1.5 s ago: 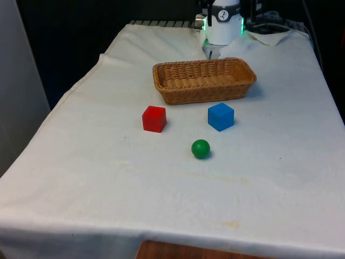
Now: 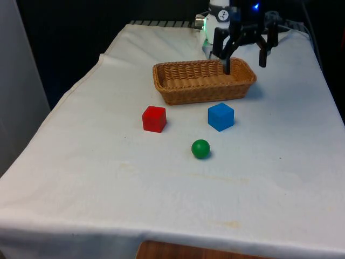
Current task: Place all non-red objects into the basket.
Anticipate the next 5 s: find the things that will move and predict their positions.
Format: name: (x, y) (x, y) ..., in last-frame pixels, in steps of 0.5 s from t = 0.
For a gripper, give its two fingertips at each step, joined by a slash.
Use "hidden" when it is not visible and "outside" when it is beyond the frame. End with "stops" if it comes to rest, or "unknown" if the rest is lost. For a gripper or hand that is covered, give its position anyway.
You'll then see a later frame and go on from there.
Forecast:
black two-finger gripper: (227, 74)/(263, 67) (223, 84)/(256, 76) (218, 94)/(249, 85) (215, 103)/(244, 93) (215, 111)/(242, 100) (215, 117)/(241, 106) (215, 121)/(241, 110) (215, 124)/(240, 113) (215, 124)/(240, 113) (214, 124)/(238, 113) (216, 124)/(234, 115)

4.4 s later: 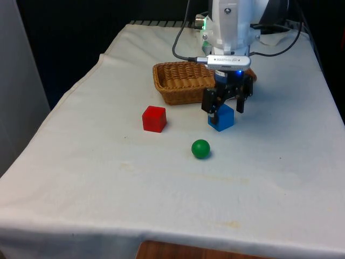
blue cube: (221, 117) (222, 116) (223, 113) (224, 99) (226, 86) (226, 76) (228, 69) (228, 65) (227, 63) (225, 62) (224, 60)
black two-finger gripper: (214, 124)/(239, 113) (215, 124)/(235, 115) (217, 123)/(233, 114) (217, 107)/(234, 101) (217, 95)/(237, 89) (217, 85)/(239, 80) (217, 77)/(241, 73) (217, 74)/(241, 70) (216, 71)/(240, 68) (215, 70)/(238, 67) (213, 68)/(236, 65)

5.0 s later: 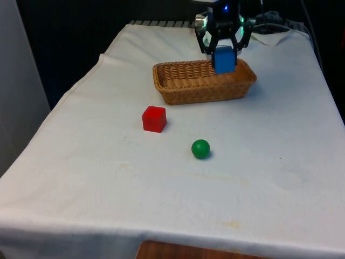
blue cube: (224, 60) (217, 57) (209, 61) (201, 65) (192, 69) (188, 75) (184, 80) stops
black two-finger gripper: (213, 68)/(236, 65) (207, 65)/(229, 62) (199, 68)/(220, 65) (191, 72)/(212, 69) (183, 76)/(203, 72) (179, 81)/(198, 79) (173, 85)/(197, 83) (169, 80)/(201, 77) (171, 70)/(203, 66) (174, 61)/(207, 56) (183, 54)/(217, 48)

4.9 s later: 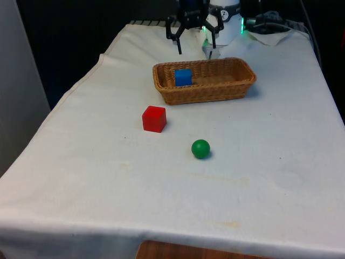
black two-finger gripper: (181, 54)/(215, 48) (192, 54)/(227, 48) (195, 60)/(232, 54) (198, 66)/(236, 61) (202, 77)/(240, 73) (202, 93)/(241, 90) (193, 106)/(233, 105) (187, 124)/(228, 124) (183, 139)/(225, 138) (174, 145)/(215, 145) (171, 147)/(211, 146)

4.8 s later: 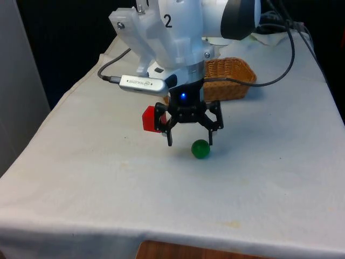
green ball: (201, 149) (201, 149) (201, 149) (199, 148) (198, 147) (197, 143) (199, 125) (201, 107) (204, 93) (206, 81) (209, 72)
black two-finger gripper: (170, 146)/(211, 145) (172, 148)/(212, 147) (174, 151)/(214, 150) (178, 152)/(213, 151) (182, 152)/(210, 152) (185, 149)/(208, 149) (188, 132)/(210, 131) (191, 114)/(212, 113) (193, 100)/(215, 98) (196, 87)/(217, 85) (199, 78)/(220, 76)

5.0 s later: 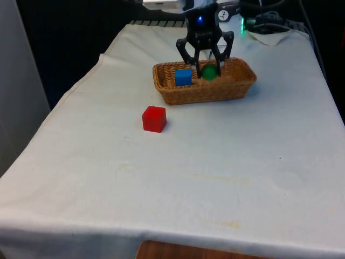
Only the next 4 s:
green ball: (209, 72) (216, 64) (223, 57) (227, 54) (224, 58) (221, 66) (214, 77) (203, 85) (196, 87)
black two-finger gripper: (199, 78)/(220, 76) (206, 70)/(226, 67) (214, 64)/(233, 60) (218, 61)/(237, 57) (216, 65)/(234, 61) (213, 72)/(230, 69) (209, 77)/(231, 74) (205, 74)/(236, 70) (205, 69)/(237, 65)

